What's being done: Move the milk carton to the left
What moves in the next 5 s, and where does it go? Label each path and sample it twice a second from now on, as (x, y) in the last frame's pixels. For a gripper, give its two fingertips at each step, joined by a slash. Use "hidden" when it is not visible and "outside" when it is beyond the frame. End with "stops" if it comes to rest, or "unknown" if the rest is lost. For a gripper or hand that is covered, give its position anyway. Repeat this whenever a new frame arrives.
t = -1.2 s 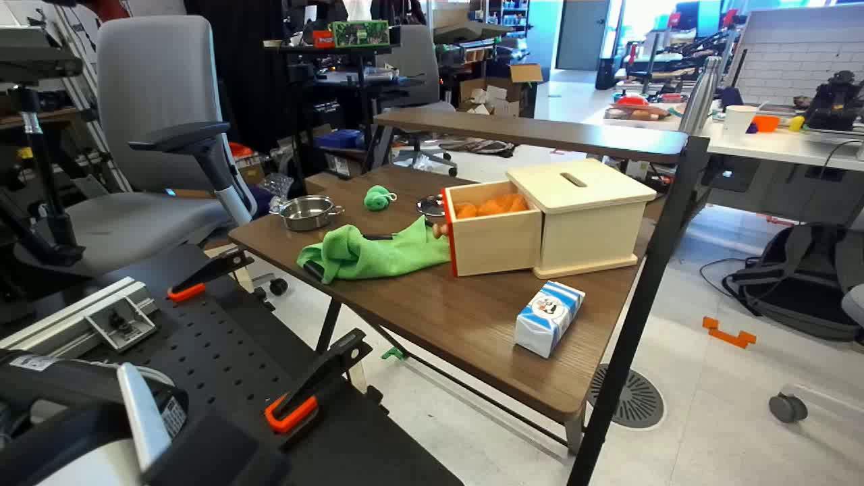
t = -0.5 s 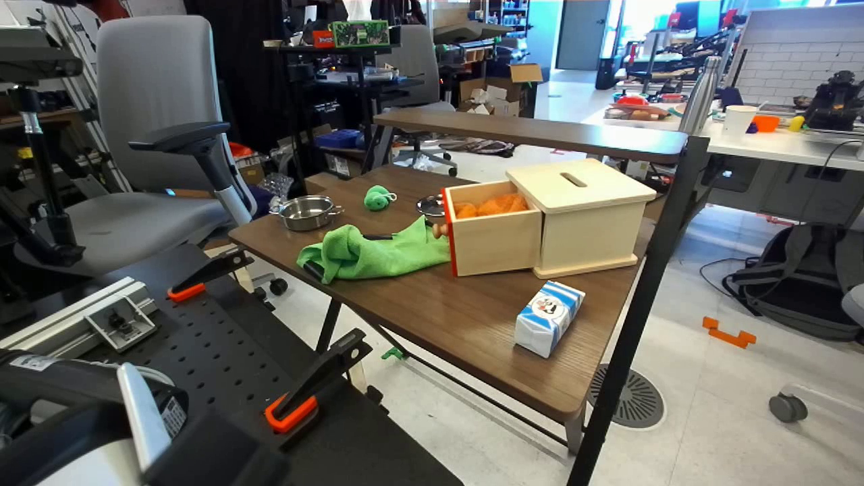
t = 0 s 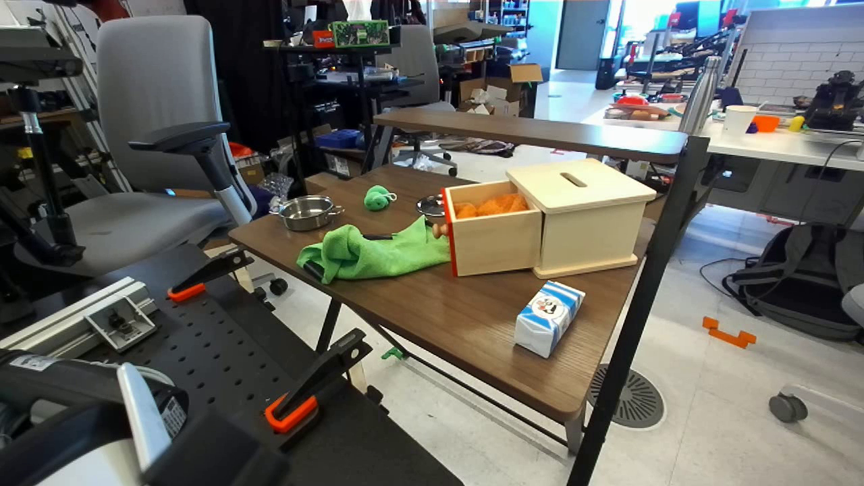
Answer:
gripper: outside/(61, 2) outside/(72, 2) outside outside (506, 32)/(413, 20) (588, 141)/(496, 121) (598, 254)/(512, 225) (595, 310)/(516, 276) (587, 323)/(513, 287) (583, 335)/(513, 299) (567, 334)/(534, 317)

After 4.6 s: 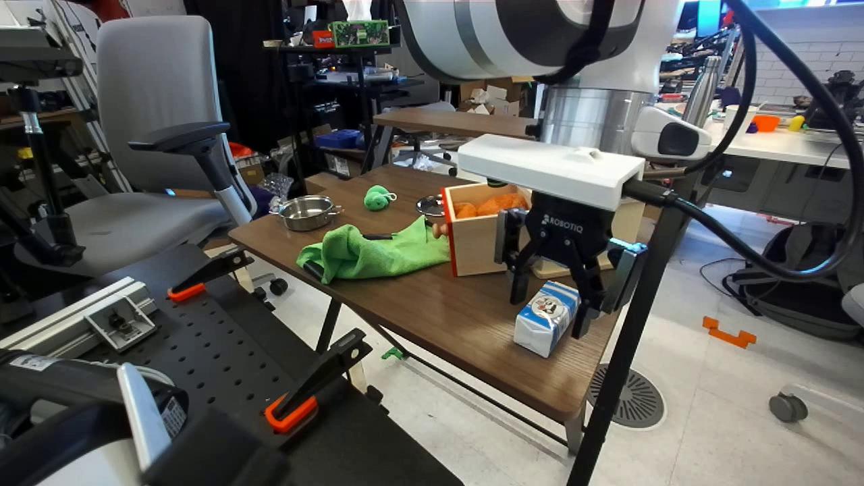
blue and white milk carton: (549, 319) (549, 317) (535, 282) (479, 172) (421, 113) (405, 111) (408, 128) (406, 143) (405, 158) (404, 170) (405, 179)
gripper: (578, 336)/(517, 305) (568, 335)/(535, 318) (556, 296)/(521, 285) (499, 172)/(466, 171) (436, 114)/(408, 117) (420, 110)/(396, 113) (422, 129)/(400, 131) (431, 158)/(411, 160) (419, 167)/(400, 167) (415, 177)/(396, 176) (418, 192)/(398, 191)

